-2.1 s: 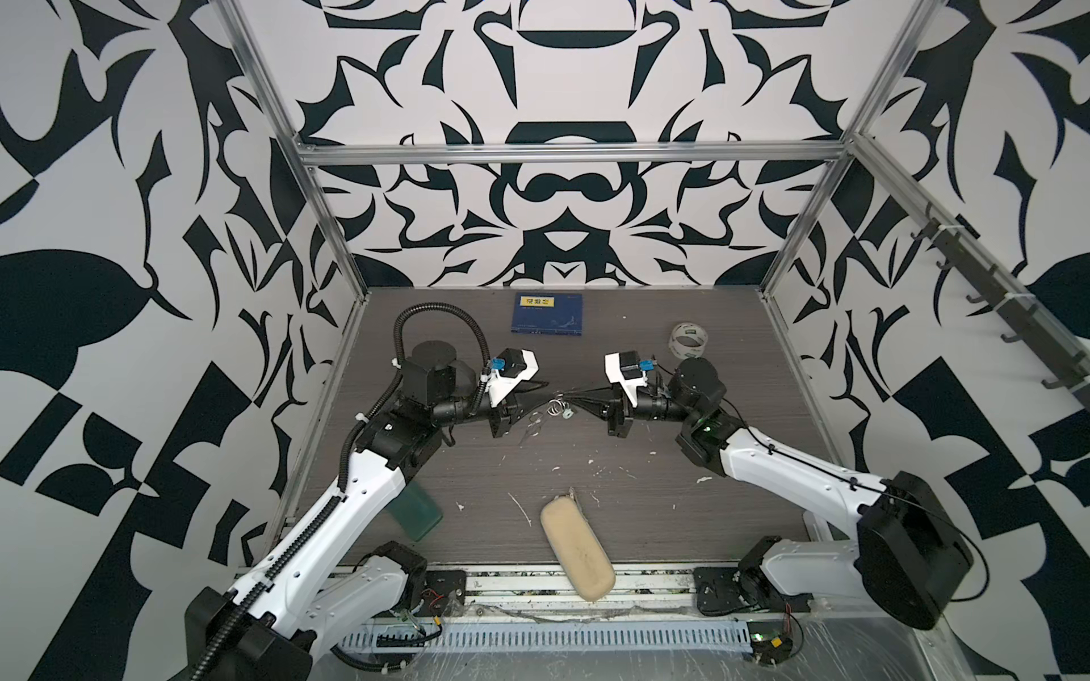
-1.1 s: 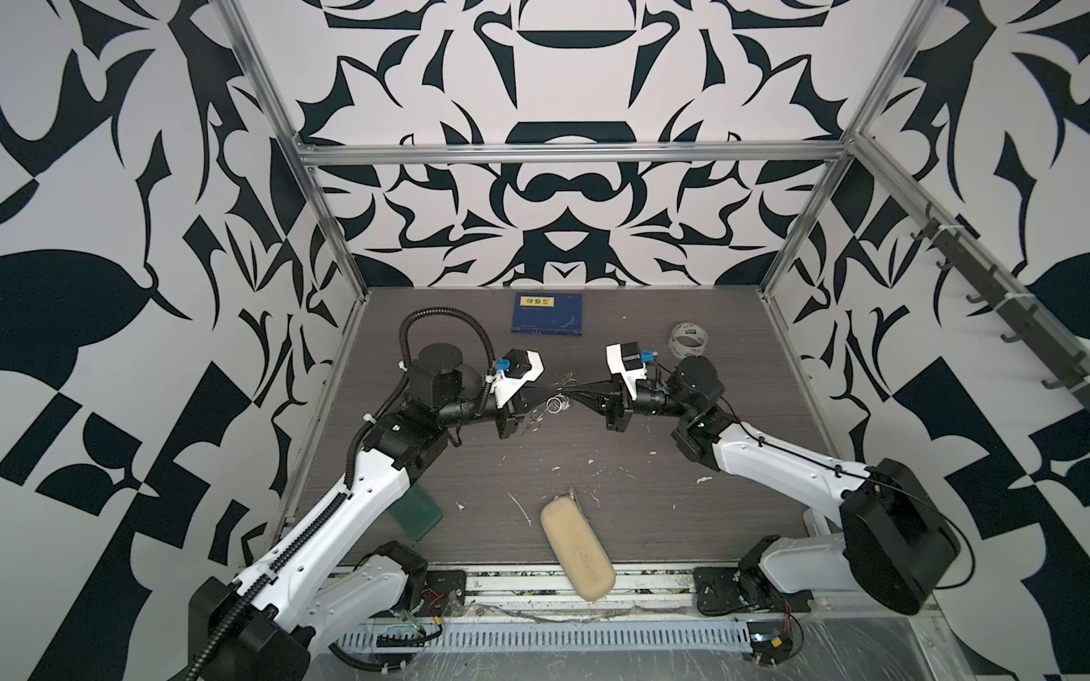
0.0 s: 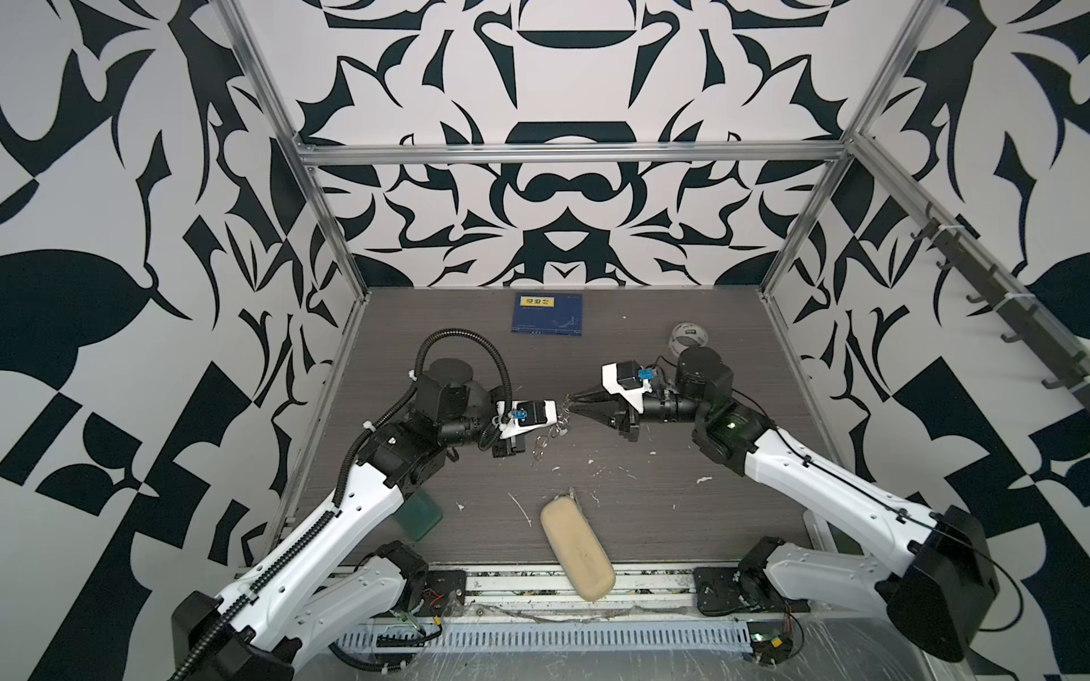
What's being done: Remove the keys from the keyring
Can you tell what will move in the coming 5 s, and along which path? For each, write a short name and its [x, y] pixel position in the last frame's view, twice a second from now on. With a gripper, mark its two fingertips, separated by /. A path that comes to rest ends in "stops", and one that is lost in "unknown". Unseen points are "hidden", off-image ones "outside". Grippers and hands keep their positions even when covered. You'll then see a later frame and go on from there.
robot's right gripper: [571, 407]/[571, 398] [568, 409]/[568, 398] [566, 407]/[567, 396] [565, 412]/[565, 402] [566, 419]/[566, 409] stops

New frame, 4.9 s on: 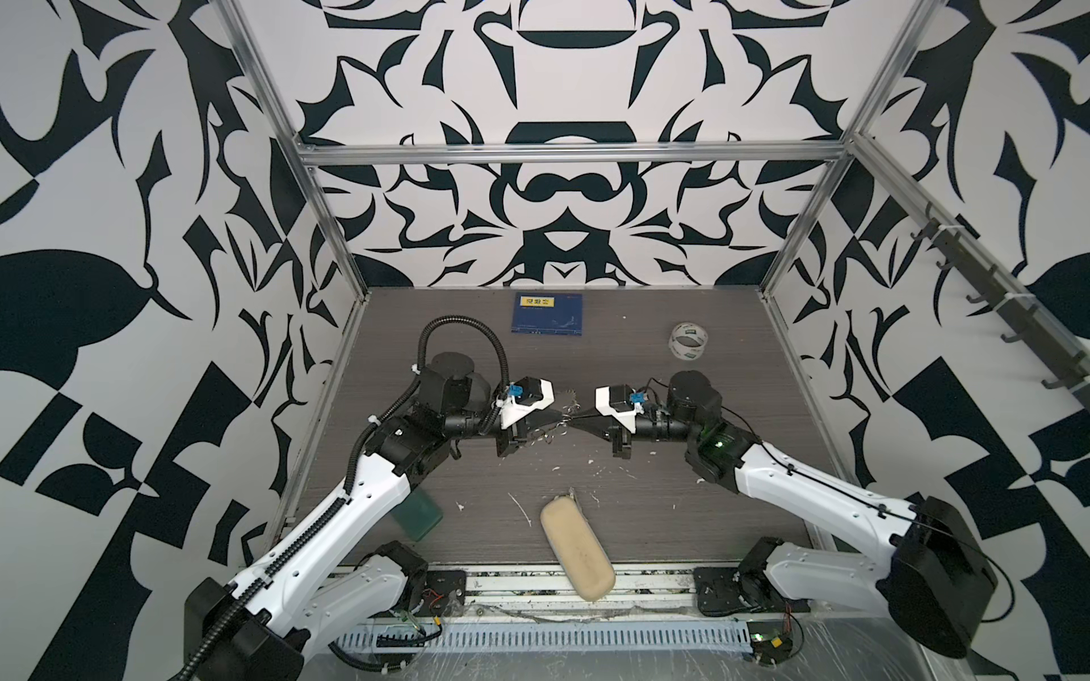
metal keyring holder with small rings: [552, 421] [548, 438] [553, 442] [550, 443] [551, 444] [554, 440] [548, 431] [552, 435] stops

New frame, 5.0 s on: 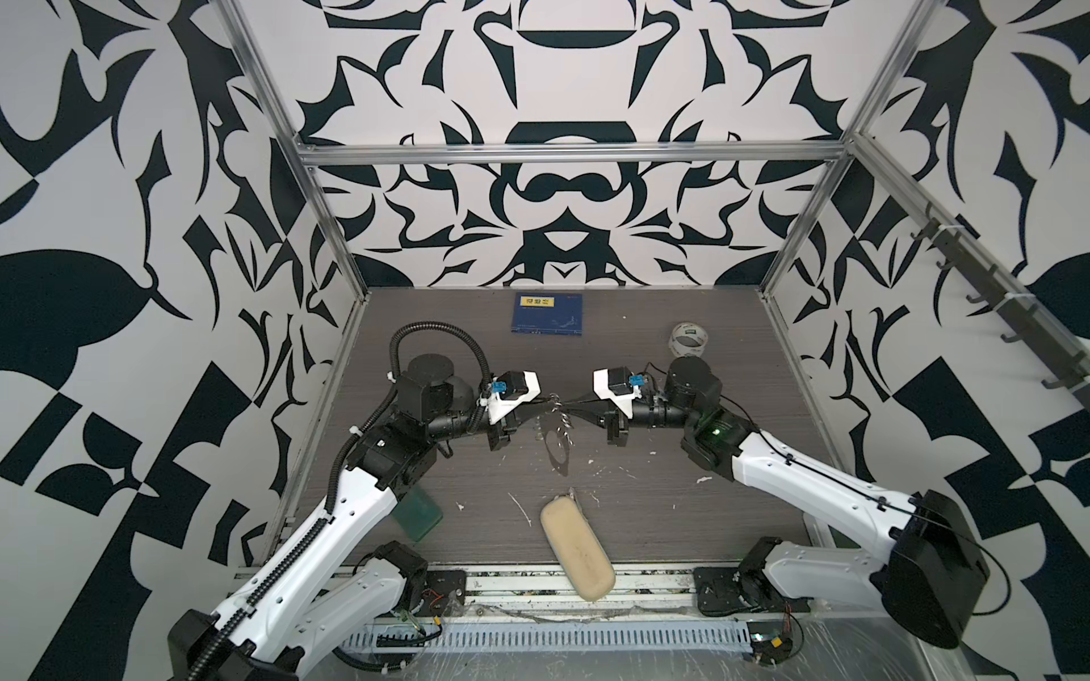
robot's right gripper: [560, 407]/[560, 407] [560, 407]/[560, 407] [560, 408]/[560, 408] [560, 408]/[560, 408] [567, 408]/[568, 396] [579, 414]/[583, 397] [569, 419]/[573, 401] [583, 424]/[589, 407] [585, 421]/[591, 405] [574, 425]/[578, 409] [572, 420]/[576, 406]

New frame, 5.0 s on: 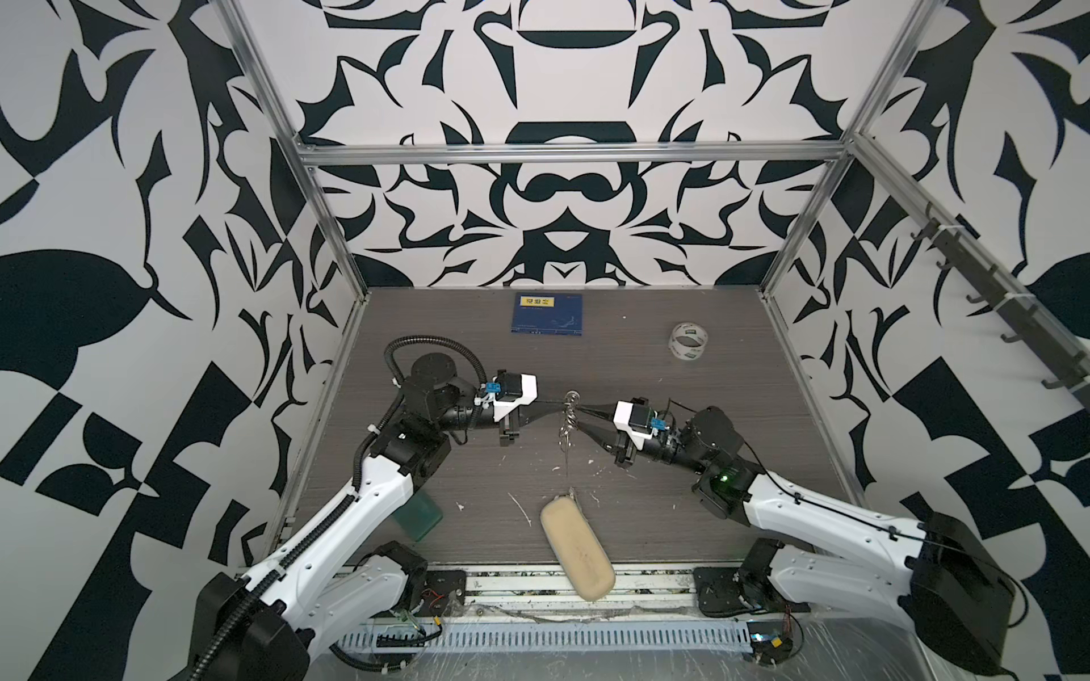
robot's right gripper: [572, 420]/[576, 406] [568, 416]/[572, 405] [571, 409]/[571, 409] [577, 412]/[577, 412] [578, 418]/[578, 418] [577, 418]/[577, 418] [575, 417]/[575, 417] [577, 413]/[577, 413] [573, 410]/[573, 410] [569, 404]/[569, 404] [566, 398]/[566, 398]

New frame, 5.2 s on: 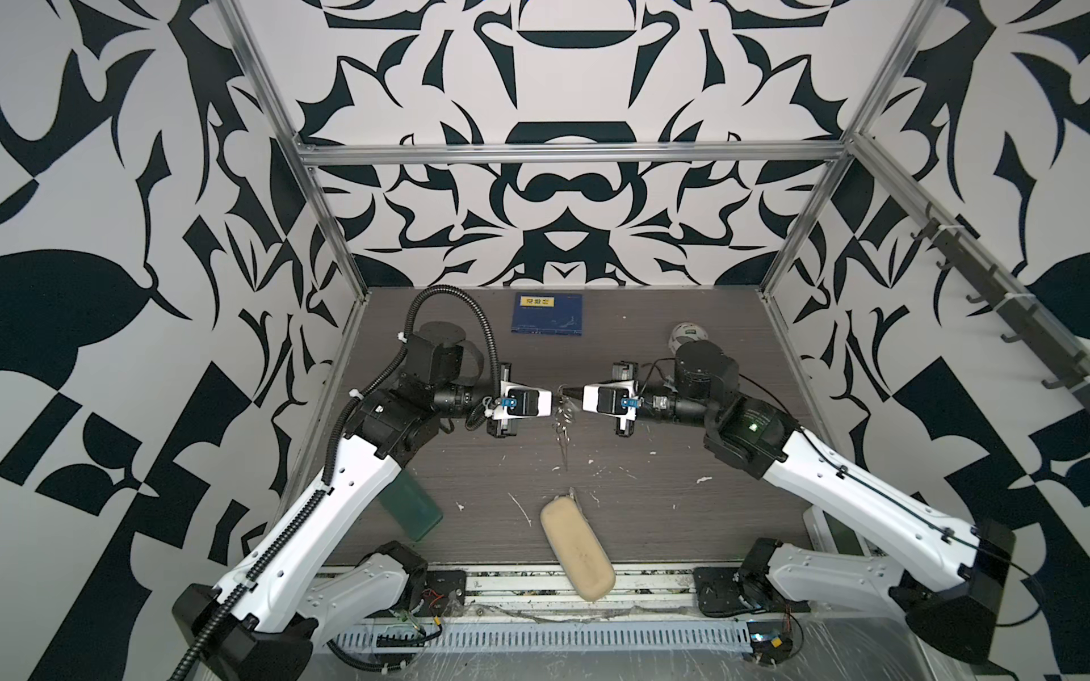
robot's right gripper: [564, 392]/[564, 392] [562, 385]/[562, 385] [574, 389]/[574, 389] [576, 389]/[576, 388] [572, 390]/[572, 389] [573, 389]/[574, 388] [580, 403]/[580, 402] [575, 418]/[579, 400] [565, 419]/[569, 400] stops

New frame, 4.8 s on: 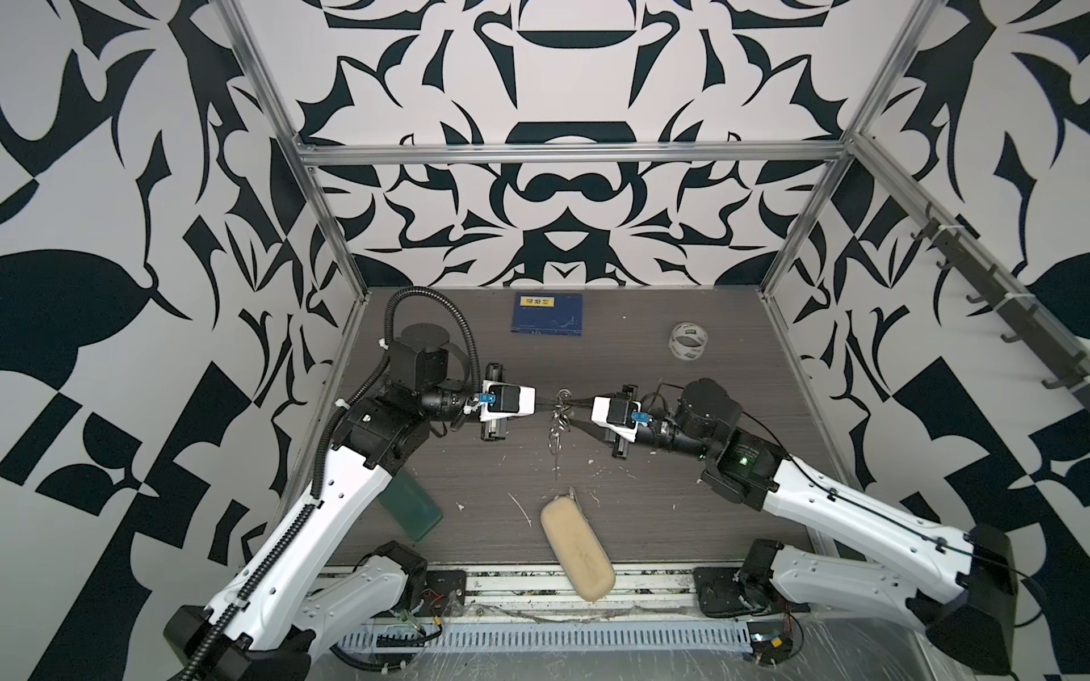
metal keyring holder with small rings: [559, 431] [559, 427] [559, 424] [564, 406] [565, 386] [559, 382] [557, 386] [554, 385] [559, 394] stops
robot's left gripper: [556, 403]/[556, 404] [556, 403]/[556, 403] [555, 396]/[555, 397] [562, 380]/[562, 380] [560, 359]/[560, 359] [556, 355]/[556, 355] [555, 356]/[555, 357] stops
robot's right gripper: [561, 417]/[564, 402] [562, 410]/[563, 405] [566, 403]/[566, 403] [582, 384]/[582, 384] [579, 363]/[579, 363] [569, 357]/[569, 357] [570, 353]/[572, 346] [573, 353]/[579, 337] [571, 376]/[577, 357] [561, 384]/[566, 365] [559, 382]/[564, 364]

